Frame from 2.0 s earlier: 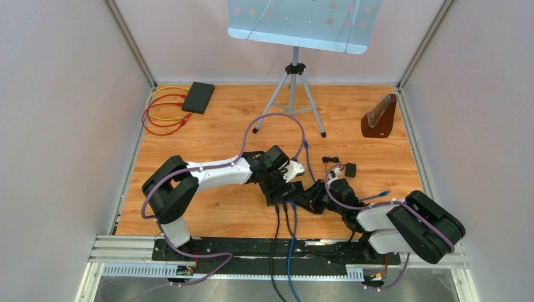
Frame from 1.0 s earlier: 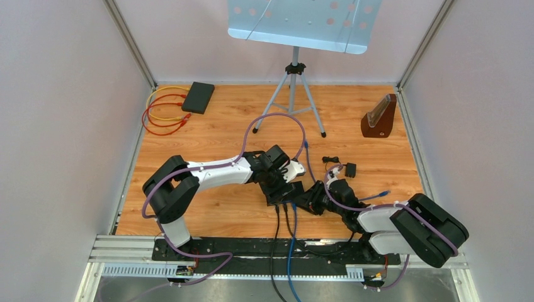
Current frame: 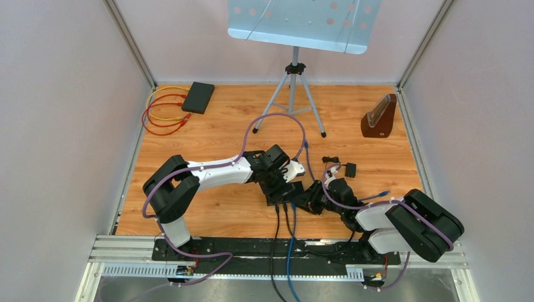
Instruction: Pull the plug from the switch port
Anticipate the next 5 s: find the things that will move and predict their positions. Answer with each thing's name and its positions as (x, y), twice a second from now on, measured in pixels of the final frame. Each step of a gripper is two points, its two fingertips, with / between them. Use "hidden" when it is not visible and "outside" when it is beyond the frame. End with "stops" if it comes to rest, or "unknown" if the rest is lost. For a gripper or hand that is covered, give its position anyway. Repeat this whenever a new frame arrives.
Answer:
robot's left gripper: (272, 188)/(279, 203) (272, 188)/(279, 203) (272, 188)/(279, 203) (272, 188)/(278, 203) (270, 188)/(277, 202) (267, 188)/(274, 202) (269, 189)/(276, 203) (272, 191)/(279, 205) (273, 190)/(280, 204) (272, 166)/(288, 184) (250, 159)/(271, 171)
robot's right gripper: (291, 200)/(293, 202) (291, 200)/(293, 202) (290, 201)/(293, 203) (289, 201)/(291, 203) (288, 201)/(288, 201) (285, 200)/(286, 201) (287, 202)/(288, 203) (290, 210)/(290, 210) (292, 202)/(298, 205) (298, 207)/(306, 210) (297, 232)/(303, 234)

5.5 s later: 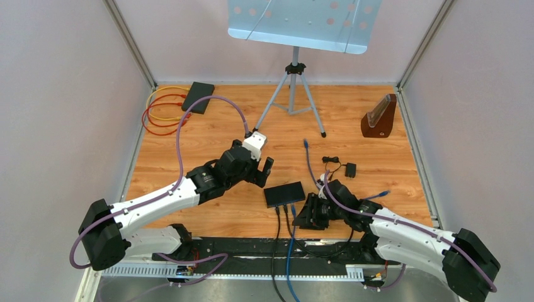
blue ethernet cable: (289, 254) (289, 254) (290, 250) (292, 235) (314, 196) (336, 154) (357, 160) (340, 184) (340, 182) (333, 190) (332, 192)
robot's left gripper: (249, 159)/(270, 171) (248, 159)/(270, 171) (249, 161)/(270, 173) (241, 158)/(263, 168) (231, 158)/(255, 165) (231, 159)/(255, 167) (230, 159)/(254, 167) (231, 162)/(254, 170) stops
robot's right gripper: (293, 224)/(299, 227) (291, 227)/(295, 229) (292, 223)/(293, 223) (295, 202)/(296, 202) (316, 164)/(316, 163) (356, 126)/(357, 126) (365, 134)/(366, 134) (345, 147)/(345, 148) (346, 136)/(346, 137) (324, 147)/(325, 147) (320, 153)/(321, 153)

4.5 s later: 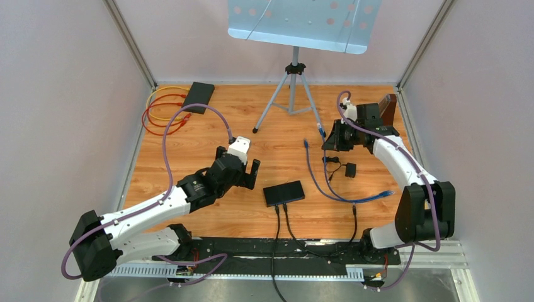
robot's left gripper: (233, 163)/(256, 172) (233, 163)/(256, 172) (236, 165)/(258, 175) (251, 171)/(269, 186) (260, 182)/(274, 199) (258, 168)/(274, 185) (253, 171)/(269, 189) (266, 182)/(275, 202) (266, 185)/(274, 204) stops
robot's right gripper: (324, 147)/(325, 147) (320, 153)/(321, 153) (318, 149)/(322, 150) (307, 178)/(314, 182) (300, 201)/(306, 206) (295, 201)/(303, 207) (292, 196)/(301, 203) (291, 200)/(300, 209) (284, 200)/(292, 208) (283, 202)/(289, 207) (282, 201)/(286, 205)

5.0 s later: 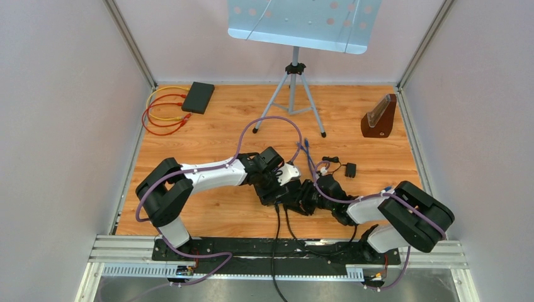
black ethernet cable: (321, 252) (321, 252) (321, 252) (321, 252) (321, 252) (321, 252) (317, 254) (317, 254) (317, 254) (336, 230) (362, 193)
robot's left gripper: (267, 189)/(273, 204) (266, 189)/(272, 204) (266, 189)/(272, 204) (263, 190)/(269, 205) (265, 191)/(271, 206) (266, 192)/(272, 207) (265, 186)/(275, 206) (240, 162)/(260, 174) (226, 163)/(249, 171) stops
robot's right gripper: (283, 201)/(286, 205) (283, 201)/(286, 204) (283, 202)/(284, 203) (280, 203)/(281, 203) (283, 206)/(284, 206) (285, 212)/(286, 213) (287, 207)/(296, 210) (287, 234)/(296, 232) (286, 231)/(287, 231) (302, 186)/(303, 186) (355, 136)/(356, 136)

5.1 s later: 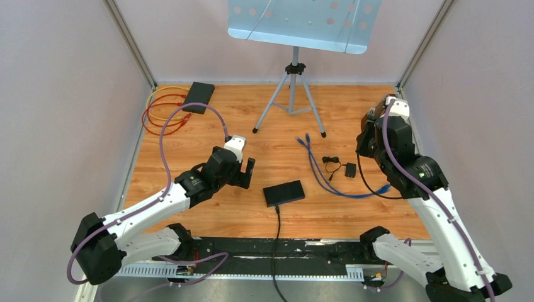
black ethernet cable: (367, 185) (341, 196) (334, 198) stops
robot's left gripper: (229, 166)/(251, 174) (232, 168)/(254, 177) (240, 171)/(260, 183) (260, 170)/(274, 187) (266, 183)/(276, 201) (264, 186)/(273, 204) (265, 188)/(273, 206) stops
robot's right gripper: (359, 138)/(360, 138) (322, 152)/(323, 152) (311, 145)/(318, 149) (307, 165)/(316, 170) (292, 197)/(299, 203) (285, 206)/(291, 211) (280, 206)/(285, 212) (278, 205)/(283, 210) (274, 203)/(277, 207) stops

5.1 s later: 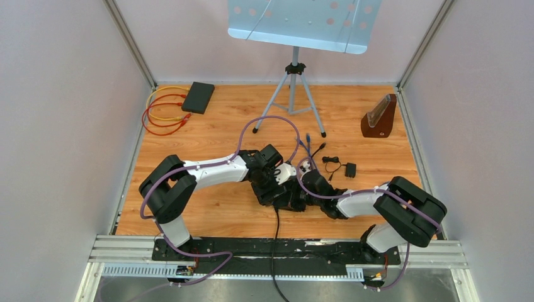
black ethernet cable: (332, 197) (332, 197) (332, 197) (332, 197) (326, 198) (322, 199) stops
black ethernet cable: (274, 254) (275, 255) (284, 259) (285, 259) (285, 259) (285, 257) (286, 220) (288, 164) (312, 177) (332, 189) (331, 190)
robot's left gripper: (264, 191)/(270, 206) (264, 192)/(270, 206) (266, 191)/(273, 206) (264, 187)/(274, 206) (248, 162)/(267, 177) (225, 162)/(248, 170) (220, 163)/(244, 170) (216, 162)/(240, 168) (222, 165)/(245, 171) (232, 164)/(254, 172) (247, 174)/(267, 183)
robot's right gripper: (275, 205)/(276, 205) (276, 207)/(277, 207) (284, 214)/(285, 214) (285, 204)/(294, 206) (289, 230)/(298, 232) (282, 236)/(283, 236) (277, 213)/(278, 213) (291, 152)/(292, 152) (345, 128)/(346, 128) (320, 149)/(321, 149) (317, 145)/(321, 147)

